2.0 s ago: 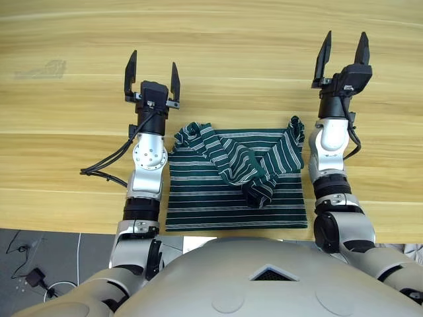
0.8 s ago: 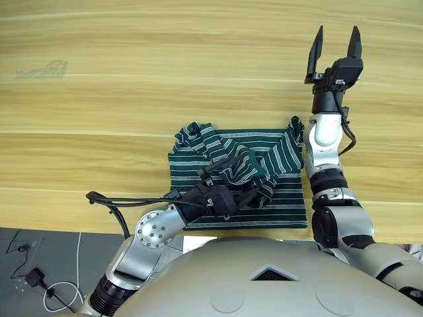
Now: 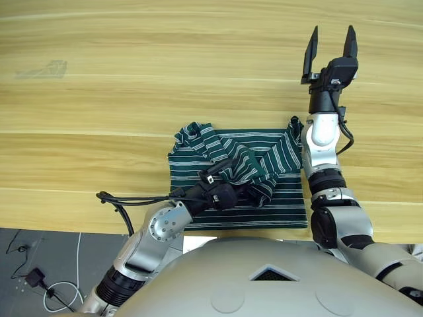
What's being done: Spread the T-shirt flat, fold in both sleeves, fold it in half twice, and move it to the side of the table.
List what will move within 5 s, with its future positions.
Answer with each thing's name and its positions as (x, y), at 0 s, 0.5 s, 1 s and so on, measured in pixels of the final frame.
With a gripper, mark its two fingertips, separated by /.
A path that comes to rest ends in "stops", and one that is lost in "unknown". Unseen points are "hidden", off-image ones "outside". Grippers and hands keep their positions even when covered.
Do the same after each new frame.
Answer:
green striped T-shirt: (237, 178) (237, 178) (237, 177) (235, 172) (233, 162) (234, 162) (233, 158) (233, 158) (231, 113) (229, 57) (231, 36)
left gripper: (238, 160)/(251, 184) (236, 165)/(240, 173) (227, 140)/(231, 145) (220, 108)/(222, 116) (211, 67)/(213, 78) (233, 69)/(232, 84) (234, 57)/(232, 73) (226, 55)/(224, 70) outside outside outside
right gripper: (317, 25)/(350, 25) (317, 26)/(350, 26) (314, 27)/(347, 27) (264, 91)/(295, 71) (225, 167)/(242, 143) (221, 169)/(235, 145) (227, 162)/(240, 146) (232, 154)/(237, 149) outside outside outside

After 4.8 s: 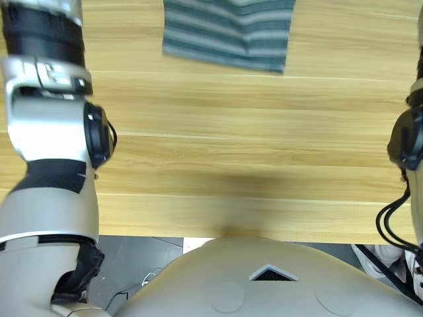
green striped T-shirt: (228, 23) (236, 54) (236, 89) (233, 124) (233, 131) (235, 131) (241, 133) (245, 137) stops
left gripper: outside (205, 59)/(204, 65) (203, 111)/(202, 116) (201, 175)/(200, 180) (187, 144)/(192, 164) (170, 88)/(182, 127) (166, 70)/(180, 115) (160, 69)/(177, 115) (146, 65)/(171, 111) (142, 86)/(167, 121) (145, 124)/(164, 139)
right gripper: outside (274, 87)/(273, 81) (272, 134)/(272, 128) (271, 192)/(271, 188) (275, 184)/(279, 167) (281, 160)/(289, 126) (288, 153)/(297, 112) (293, 156)/(302, 115) (294, 147)/(308, 103) (316, 109)/(336, 73) (354, 54)/(378, 37)

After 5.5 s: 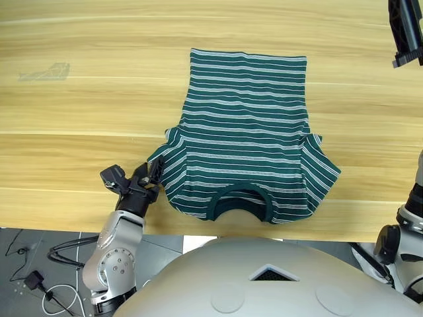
left gripper: (147, 162)/(162, 157) (150, 160)/(154, 158) (166, 163)/(170, 162) (181, 165)/(186, 165) (197, 168)/(202, 168) (156, 145)/(164, 145) (115, 122)/(126, 122) (74, 100)/(88, 99) (94, 105)/(106, 105) (107, 112)/(120, 112) (117, 114)/(129, 114)
right gripper: (391, 0)/(420, 0) (378, 0)/(385, 0) (372, 5)/(378, 4) (366, 10)/(371, 7) (360, 15)/(364, 11) (352, 69)/(358, 62) (343, 124)/(353, 114) (335, 178)/(348, 165) (332, 181)/(339, 171) (333, 175)/(336, 171) (330, 166)/(333, 164)

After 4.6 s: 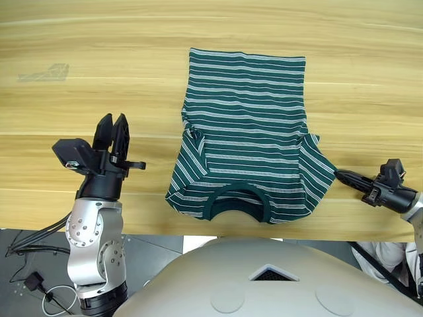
left gripper: (110, 113)/(122, 113) (118, 114)/(130, 115) (129, 115)/(141, 116) (137, 118)/(150, 120) (130, 112)/(143, 116) (125, 122)/(132, 130) (154, 168)/(152, 176) (173, 182)/(171, 190) (176, 178)/(174, 189) (178, 175)/(177, 187) (176, 180)/(174, 185)
right gripper: (334, 173)/(336, 170) (329, 165)/(332, 162) (303, 166)/(306, 163) (283, 173)/(286, 167) (295, 146)/(302, 134) (318, 131)/(325, 119) (312, 185)/(311, 174) (305, 198)/(303, 184) (301, 206)/(297, 191) (298, 204)/(294, 192) (296, 200)/(294, 194)

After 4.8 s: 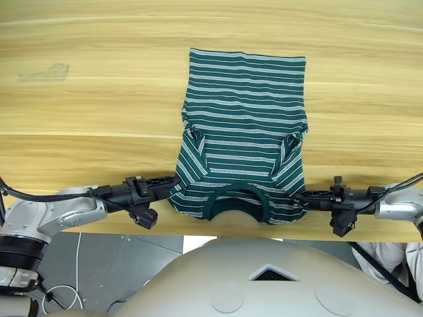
green striped T-shirt: (243, 137) (238, 139) (234, 142) (232, 135) (231, 122) (231, 109) (230, 106) (230, 103) (238, 100) (264, 107) (270, 120)
left gripper: (180, 178)/(179, 184) (168, 182)/(167, 188) (156, 187)/(155, 192) (155, 162)/(155, 168) (162, 118)/(161, 124) (168, 75)/(167, 80) (135, 44)/(151, 49) (102, 12)/(135, 18) (80, 0)/(127, 2) (83, 0)/(137, 0) (100, 0)/(154, 1)
right gripper: (295, 201)/(291, 196) (298, 198)/(297, 190) (301, 195)/(303, 185) (299, 164)/(302, 154) (294, 116)/(298, 106) (288, 67)/(293, 59) (280, 69)/(284, 59) (272, 71)/(276, 59) (274, 75)/(276, 65) (307, 108)/(308, 99) (297, 148)/(297, 138)

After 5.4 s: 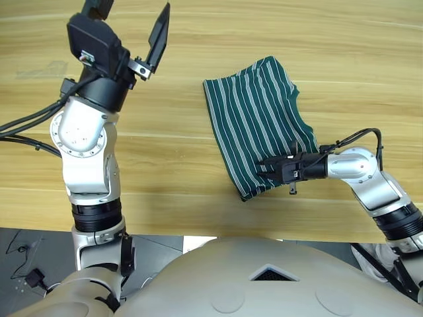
green striped T-shirt: (259, 127) (245, 133) (246, 125) (247, 117) (247, 110) (247, 110) (247, 110) (245, 112) stops
left gripper: (114, 0)/(169, 3) (124, 0)/(174, 12) (140, 40)/(176, 60) (157, 81)/(178, 108) (177, 117)/(183, 148) (201, 131)/(199, 157) (200, 126)/(198, 153) (189, 152)/(188, 162) (188, 153)/(186, 157) (176, 155)/(176, 164) (180, 137)/(178, 154)
right gripper: (256, 174)/(257, 163) (221, 176)/(220, 166) (245, 169)/(247, 155) (268, 161)/(275, 144) (287, 158)/(295, 139) (283, 169)/(284, 154) (271, 168)/(267, 152) (266, 169)/(262, 163) (266, 168)/(262, 163) (263, 168)/(259, 162) (263, 168)/(258, 162)

